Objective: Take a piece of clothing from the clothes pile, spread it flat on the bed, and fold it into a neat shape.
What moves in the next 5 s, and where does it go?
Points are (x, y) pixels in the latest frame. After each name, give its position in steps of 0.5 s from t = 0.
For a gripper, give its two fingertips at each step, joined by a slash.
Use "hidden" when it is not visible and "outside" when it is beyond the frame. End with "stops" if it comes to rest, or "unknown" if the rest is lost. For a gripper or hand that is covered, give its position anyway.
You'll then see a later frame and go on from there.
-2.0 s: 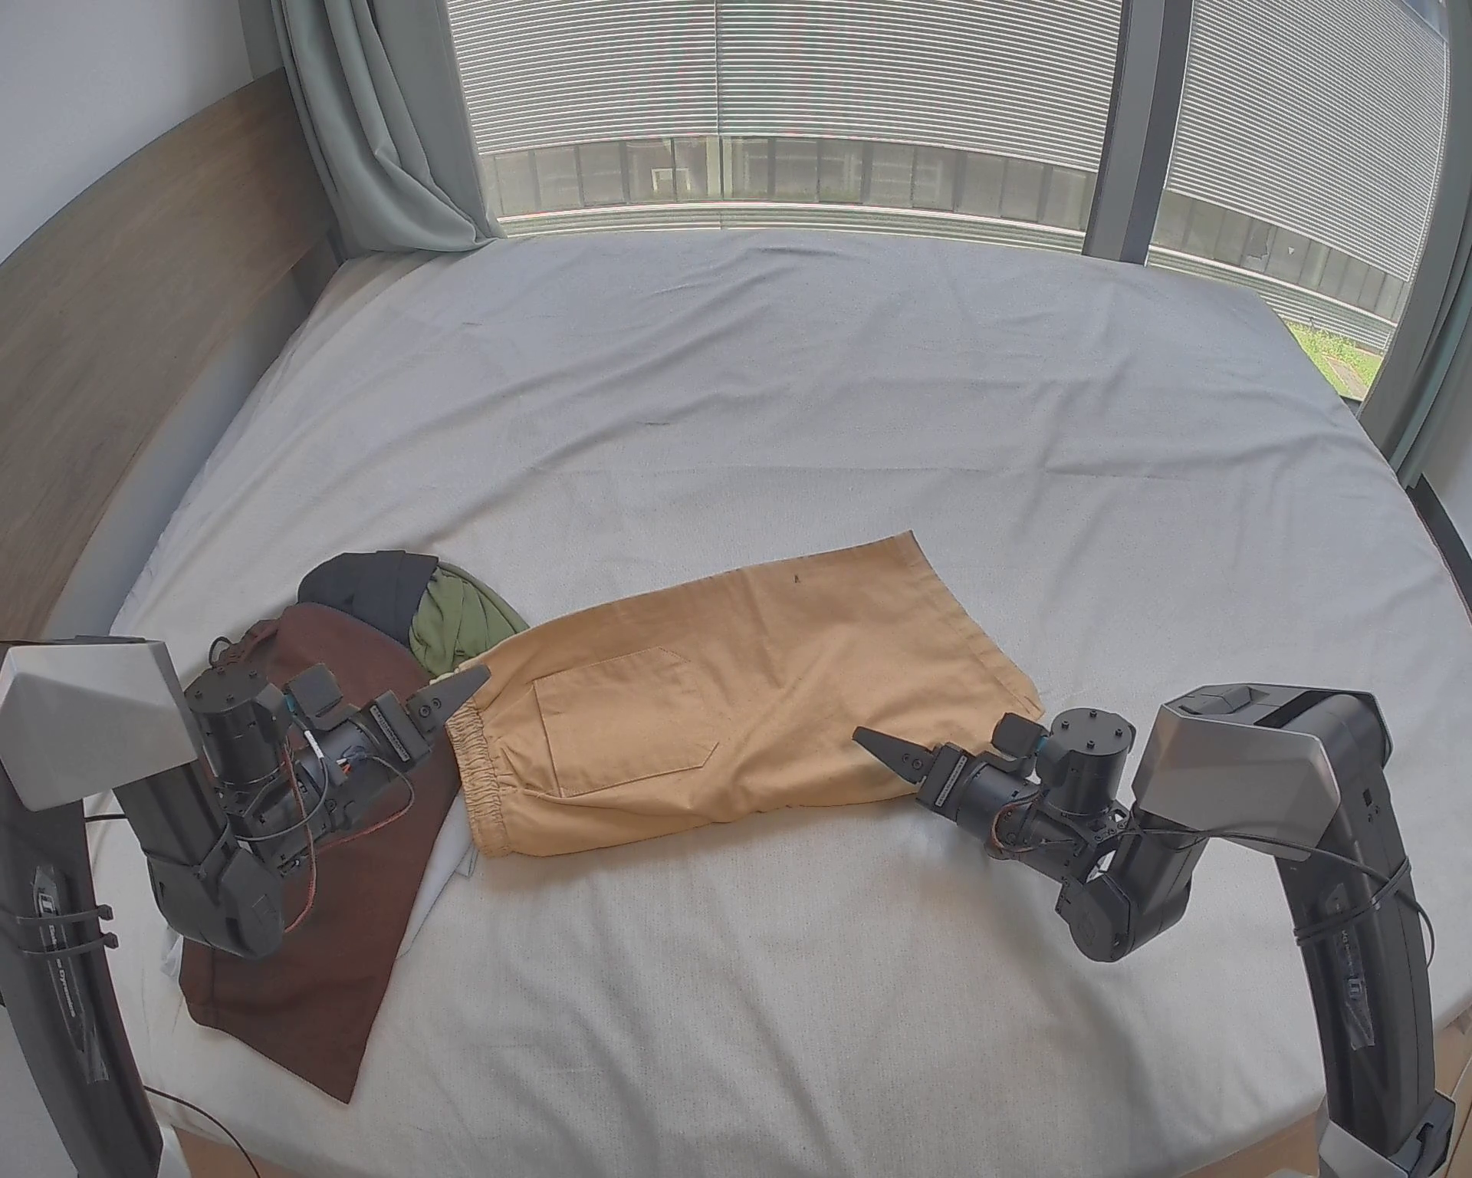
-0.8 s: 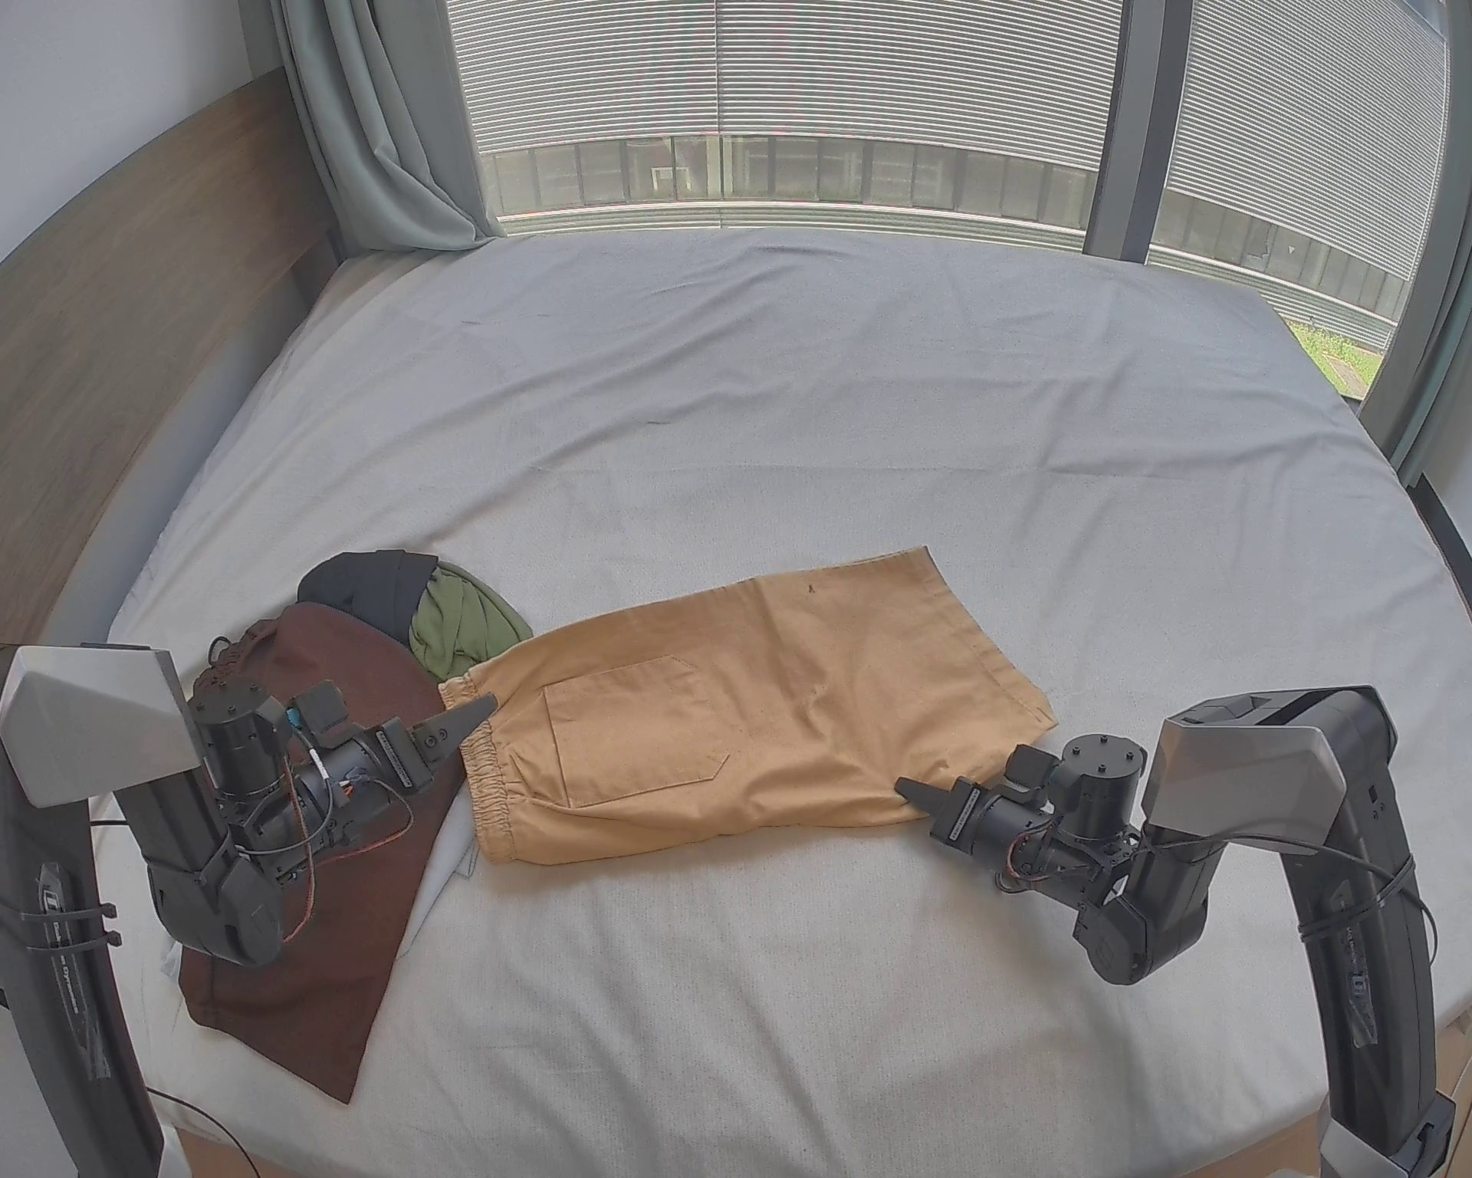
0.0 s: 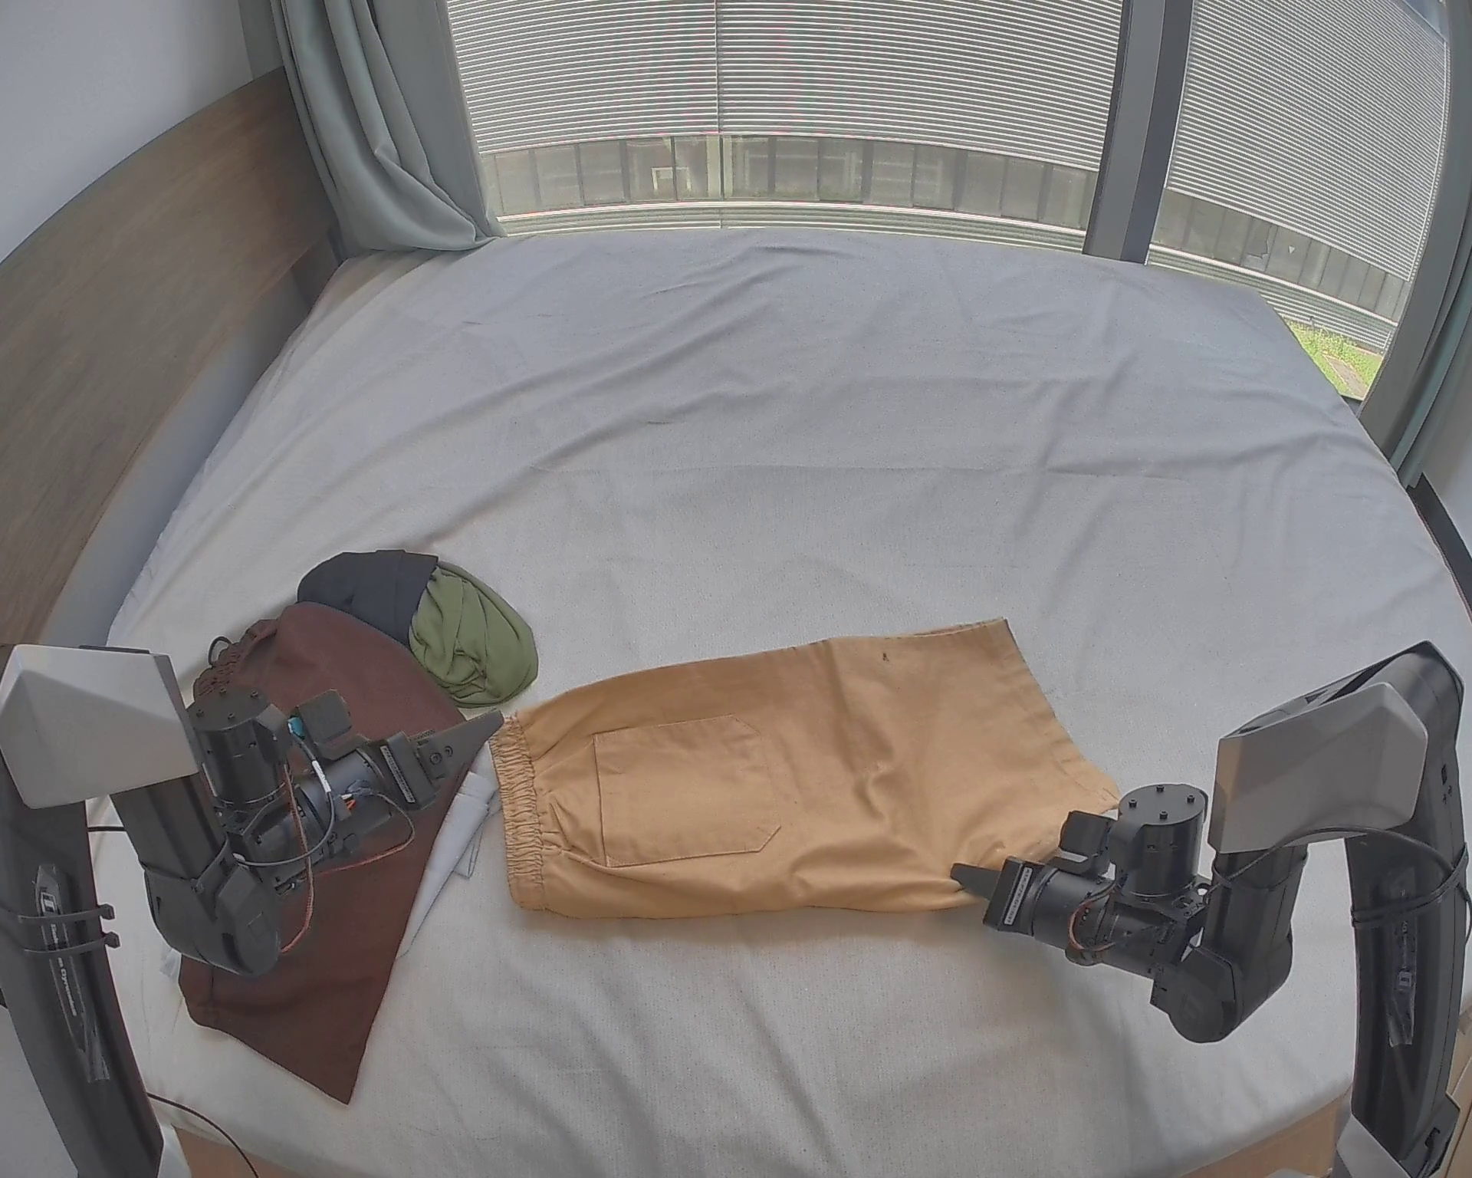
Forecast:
tan shorts: (805, 778) (823, 819) stops
robot's left gripper: (437, 736)/(499, 721) (437, 735)/(499, 721) (422, 733)/(480, 724) (412, 746)/(472, 761) (421, 735)/(481, 748) (428, 733)/(487, 745) (438, 741)/(491, 757) (440, 750)/(493, 768) (451, 775)/(504, 794) (481, 826)/(532, 839) (507, 866)/(559, 876)
robot's right gripper: (956, 867)/(960, 868) (973, 921)/(978, 921) (970, 925)/(975, 925) (970, 922)/(975, 922) (935, 926)/(1011, 928) (939, 957)/(1016, 949) (926, 1005)/(1002, 979) (929, 930)/(998, 902) (955, 872)/(1021, 860) stops

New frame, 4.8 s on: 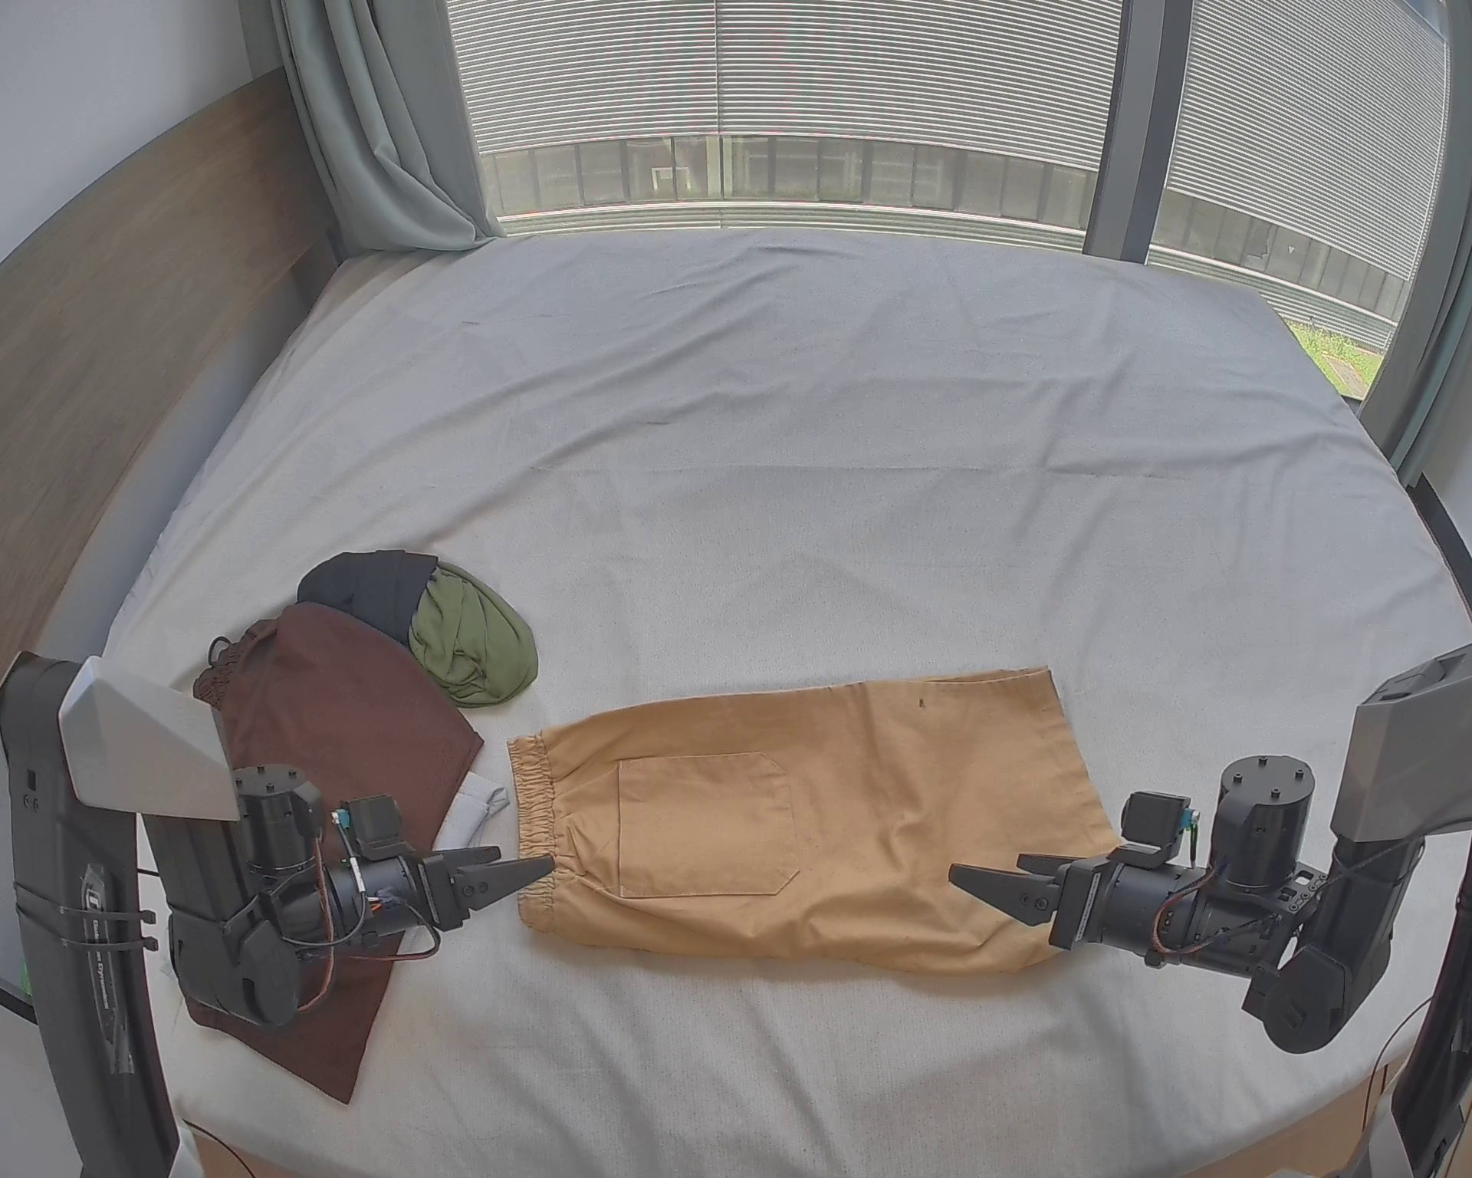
tan shorts: (826, 824) (826, 824) (826, 824) (826, 824) (826, 824) (820, 822) (805, 828) (782, 837) (761, 844) (743, 847) (722, 851)
robot's left gripper: (499, 852)/(550, 864) (519, 883)/(571, 892) (543, 886)/(594, 854) (561, 861)/(614, 821) (585, 841)/(592, 836) (578, 829)/(584, 824) (564, 833)/(570, 828) (534, 836)/(541, 832) (514, 837)/(520, 835) (493, 829)/(498, 826) (470, 829)/(474, 826)
robot's right gripper: (954, 867)/(1020, 855) (952, 872)/(1018, 860) (947, 881)/(1014, 868) (947, 880)/(1015, 868) (946, 881)/(1014, 868) (948, 884)/(1015, 872) (946, 912)/(1015, 897) (947, 927)/(1017, 910) (947, 933)/(1017, 916) (951, 945)/(1022, 927) (948, 945)/(1019, 926)

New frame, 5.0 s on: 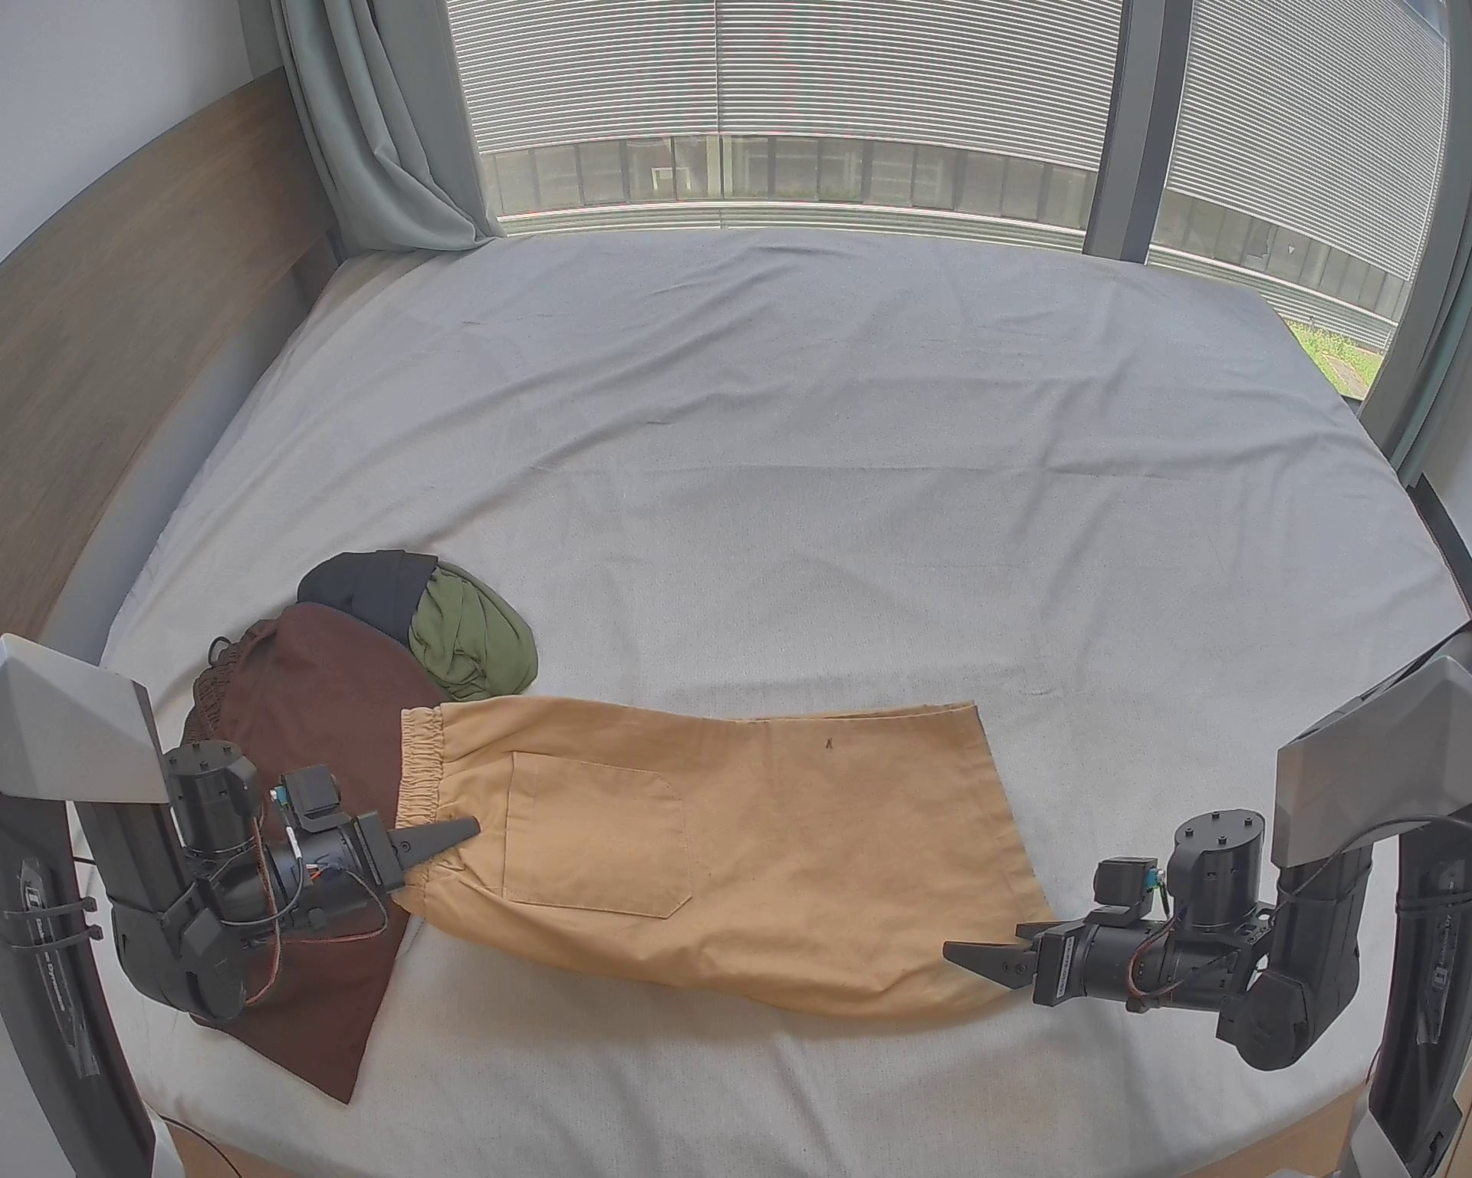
tan shorts: (722, 851) (715, 849) (718, 847) (740, 850) (759, 850) (776, 846) (796, 844) (816, 847) (831, 853) (846, 857) (862, 861)
robot's left gripper: (470, 829)/(474, 826) (463, 826)/(467, 823) (470, 817)/(475, 815) (512, 816)/(517, 816) (552, 817)/(557, 817) (590, 796)/(596, 795) (641, 776)/(647, 774) (689, 785)/(696, 784) (739, 786)/(747, 785) (791, 793)/(799, 791) (843, 807)/(851, 805)
robot's right gripper: (948, 945)/(1019, 926) (946, 944)/(1017, 925) (945, 937)/(1016, 916) (940, 933)/(1011, 911) (926, 942)/(997, 916) (926, 929)/(997, 901) (931, 906)/(1002, 880) (933, 892)/(1004, 867) (937, 876)/(1008, 852) (941, 863)/(1011, 842) (949, 846)/(1018, 827)

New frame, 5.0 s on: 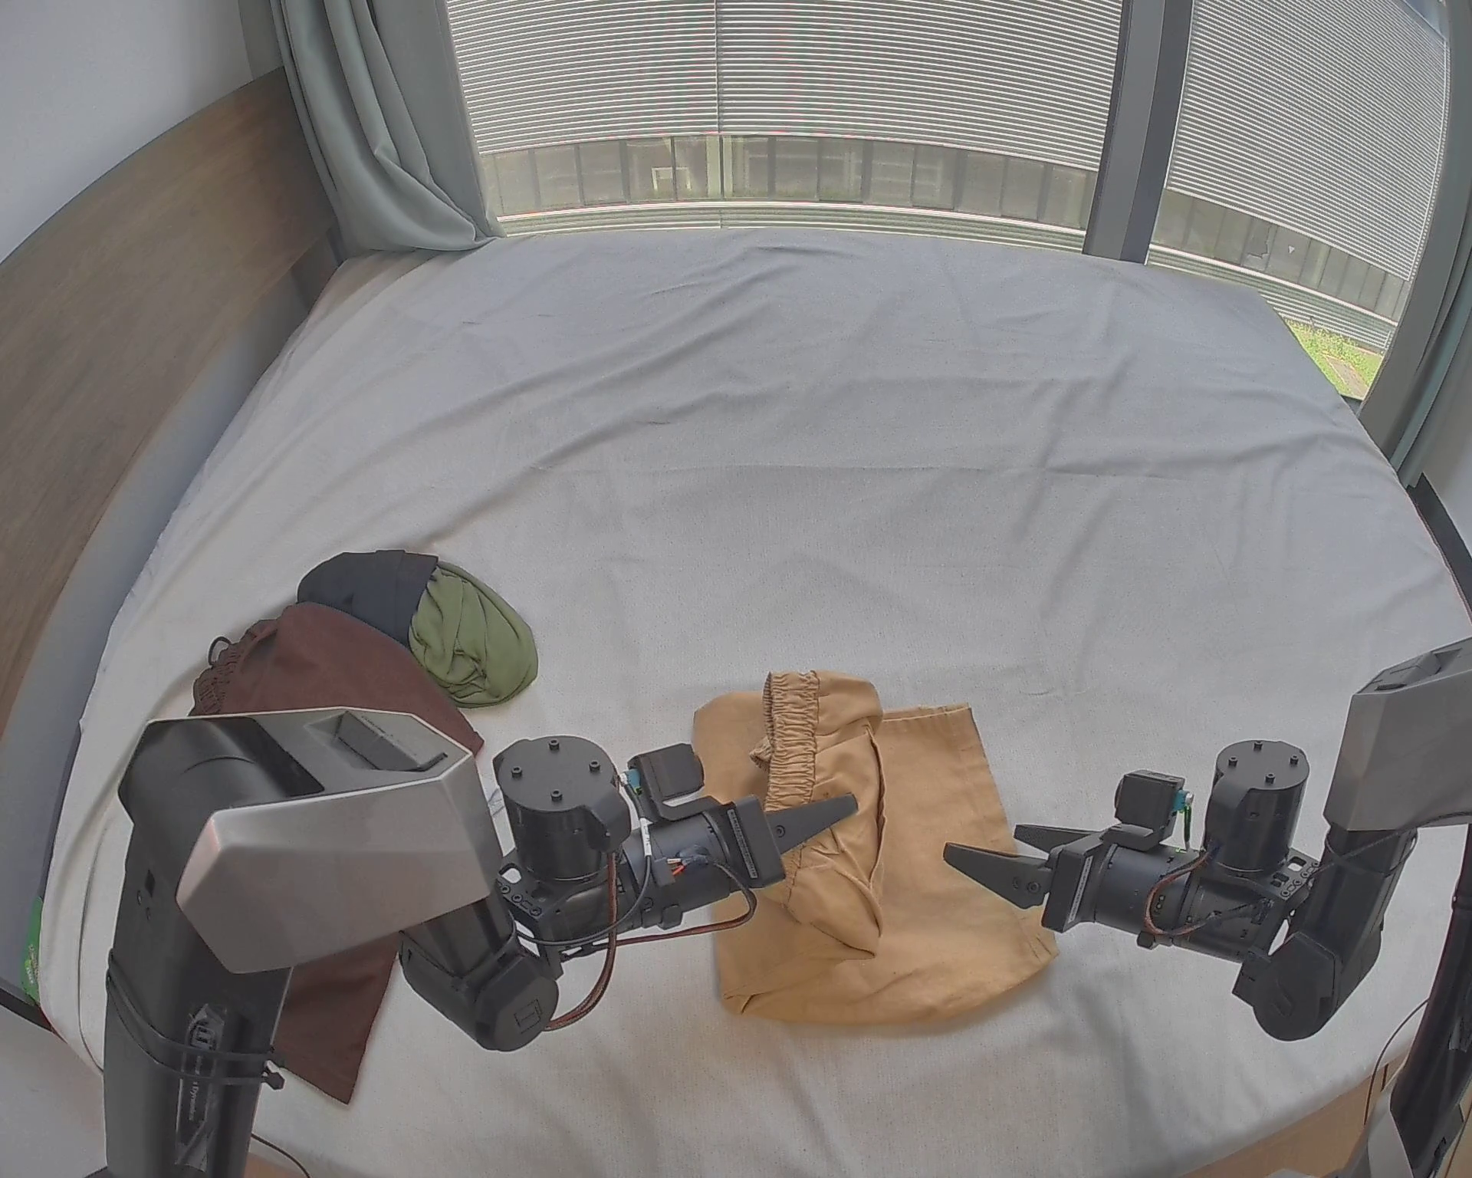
robot's left gripper: (843, 807)/(851, 805) (849, 817)/(859, 814) (828, 823)/(893, 806) (820, 816)/(888, 798) (782, 807)/(851, 790) (727, 821)/(790, 811) (635, 795)/(693, 784) (603, 793)/(663, 792) (598, 795)/(662, 813) (592, 799)/(656, 817) (578, 794)/(642, 819)
robot's right gripper: (949, 846)/(1018, 827) (951, 842)/(1020, 823) (951, 842)/(1019, 825) (945, 851)/(1014, 833) (923, 894)/(993, 872) (925, 942)/(997, 918) (919, 965)/(992, 941) (922, 804)/(992, 804) (918, 792)/(990, 802) (920, 806)/(993, 817) (917, 842)/(994, 838)

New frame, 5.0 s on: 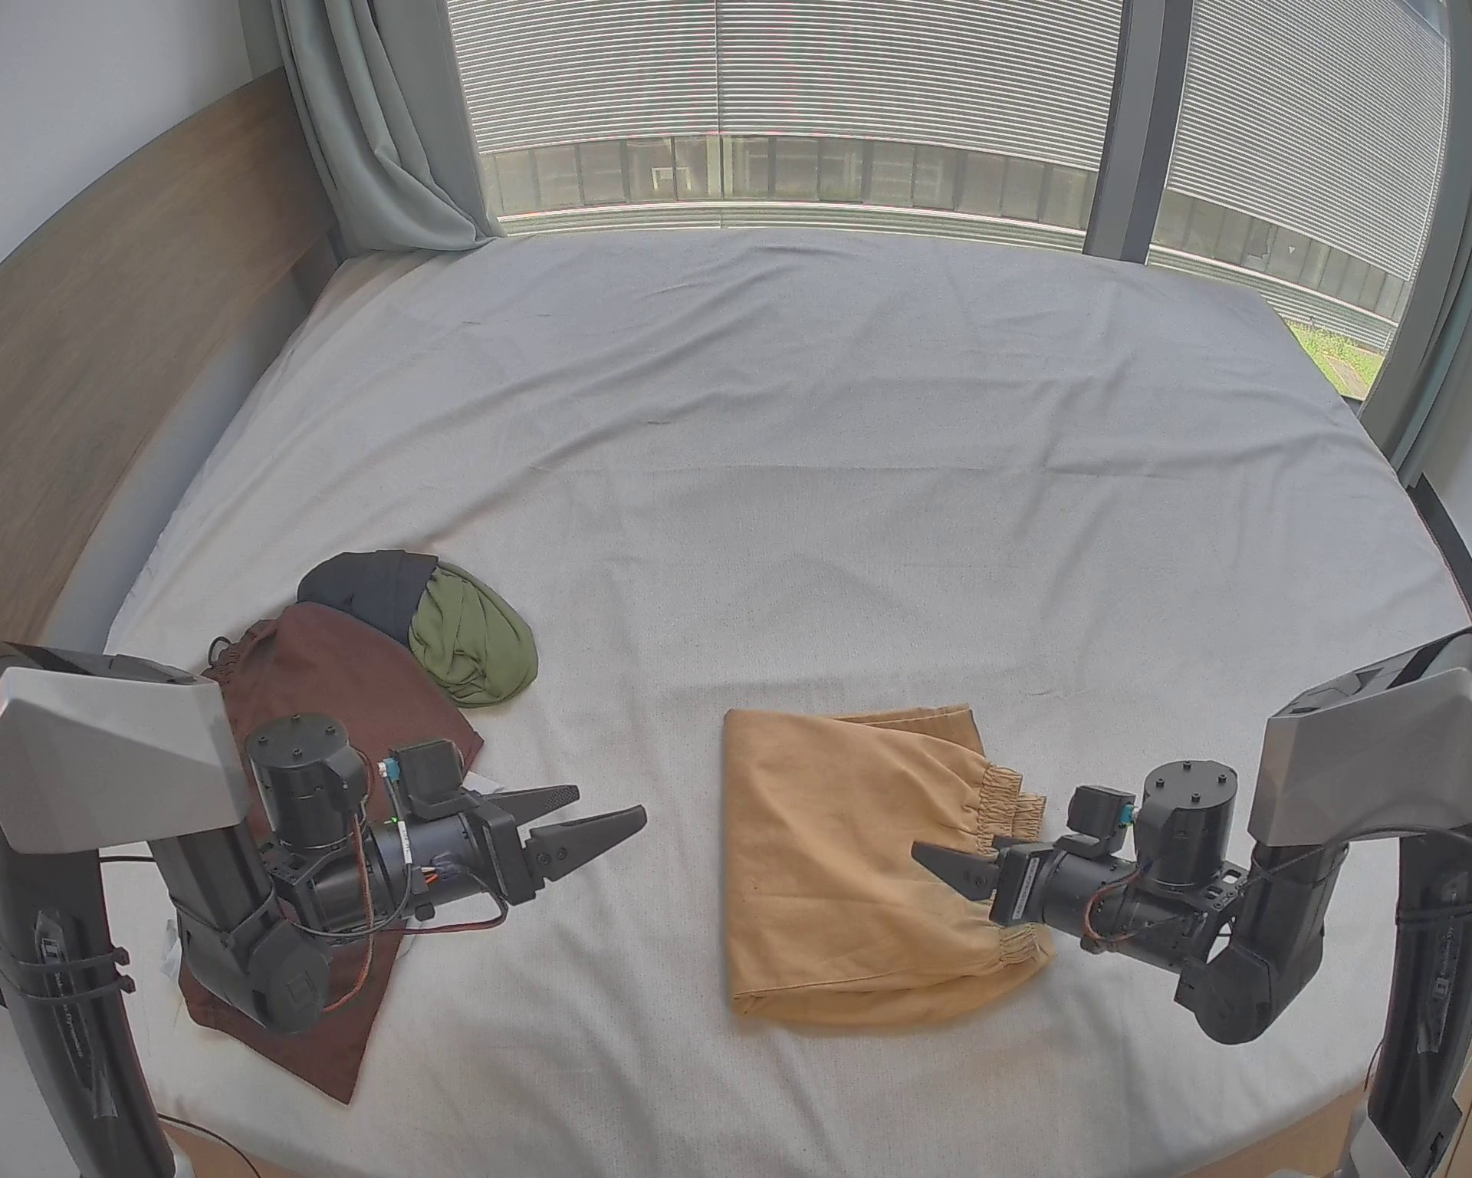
tan shorts: (879, 867) (879, 867) (879, 867) (879, 867) (879, 867) (877, 867) (874, 867) (870, 867) (863, 865) (851, 861) (833, 824)
robot's left gripper: (578, 794)/(642, 819) (539, 826)/(581, 913) (516, 837)/(549, 936) (517, 839)/(549, 938) (516, 837)/(548, 937) (516, 838)/(548, 937) (514, 838)/(547, 937) (475, 805)/(515, 909) (436, 781)/(479, 890) stops
robot's right gripper: (917, 842)/(994, 838) (950, 928)/(1027, 895) (983, 948)/(1057, 917) (973, 955)/(1046, 932) (922, 941)/(991, 938) (917, 922)/(986, 919) (945, 925)/(958, 924) (933, 924)/(946, 923) (913, 922)/(927, 919) (902, 893)/(914, 890) (893, 824)/(904, 819)

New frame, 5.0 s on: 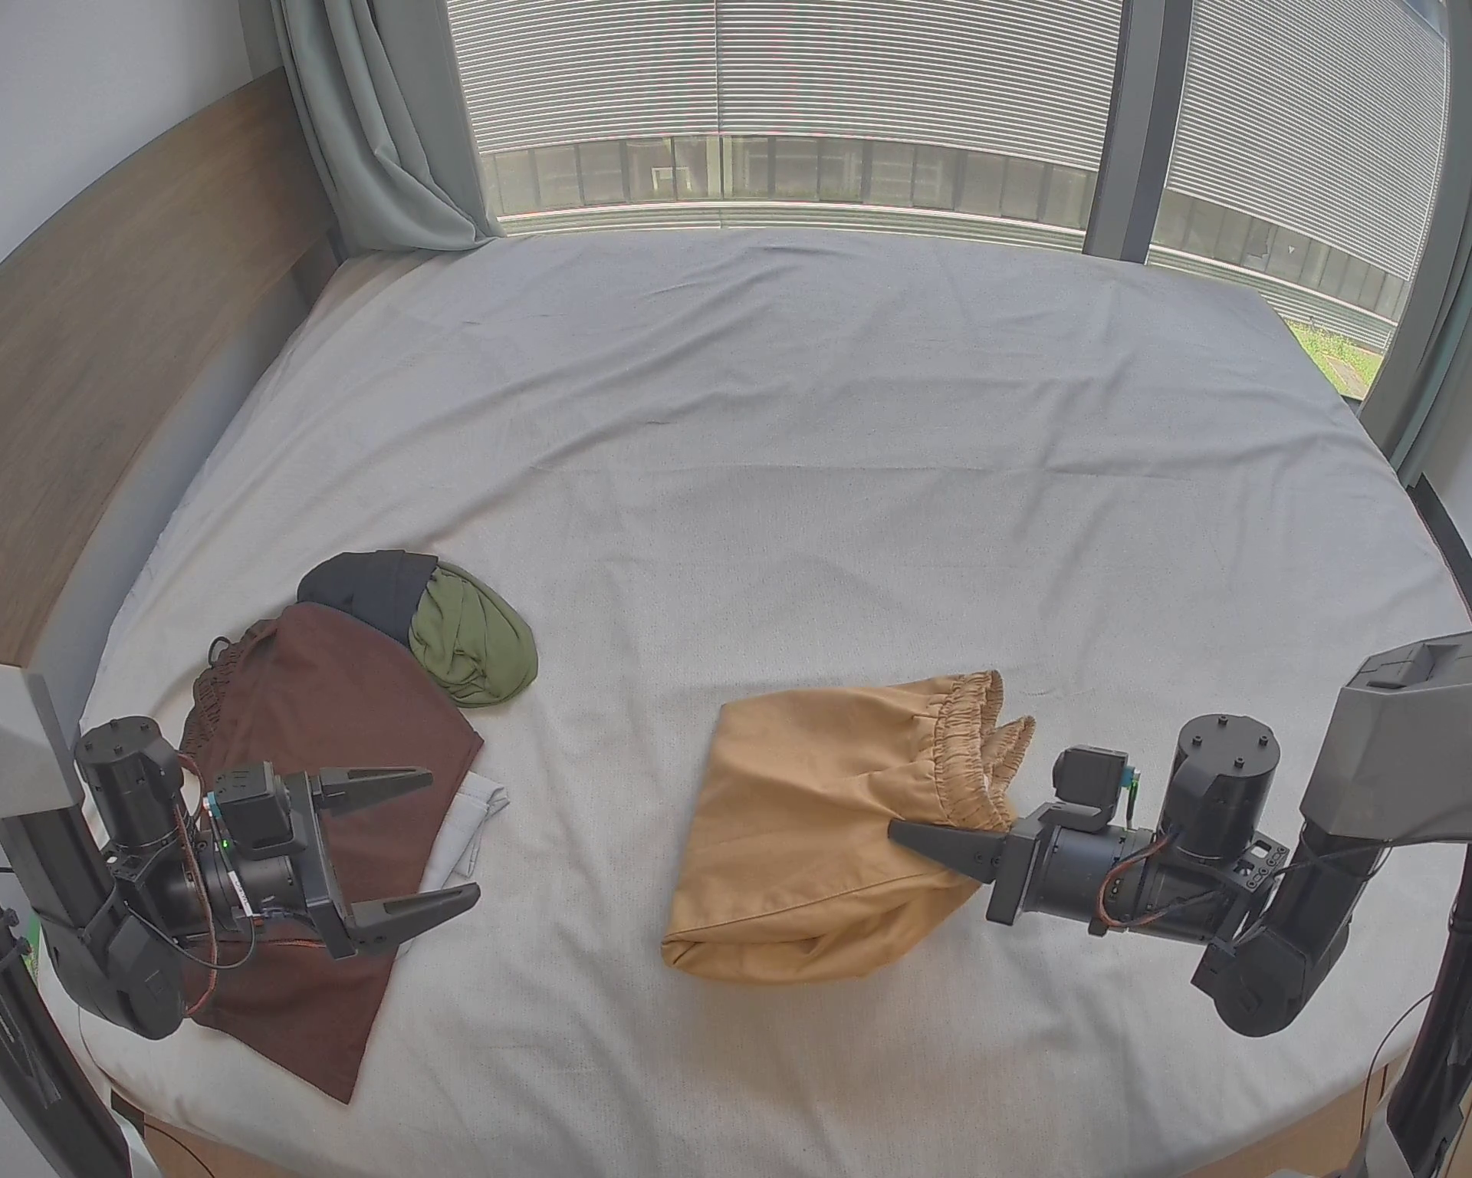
tan shorts: (833, 824) (828, 791) (808, 721) (787, 650) (771, 618) (772, 607) (776, 558) (780, 575) (790, 632) (794, 639) (798, 647)
robot's right gripper: (893, 824)/(904, 819) (890, 766)/(898, 760) (882, 673)/(890, 670) (853, 584)/(860, 584) (821, 570)/(828, 572) (830, 563)/(837, 566) (830, 484)/(837, 487) (821, 542)/(828, 545) (858, 634)/(865, 637) (861, 671)/(869, 674) (846, 672)/(883, 684)

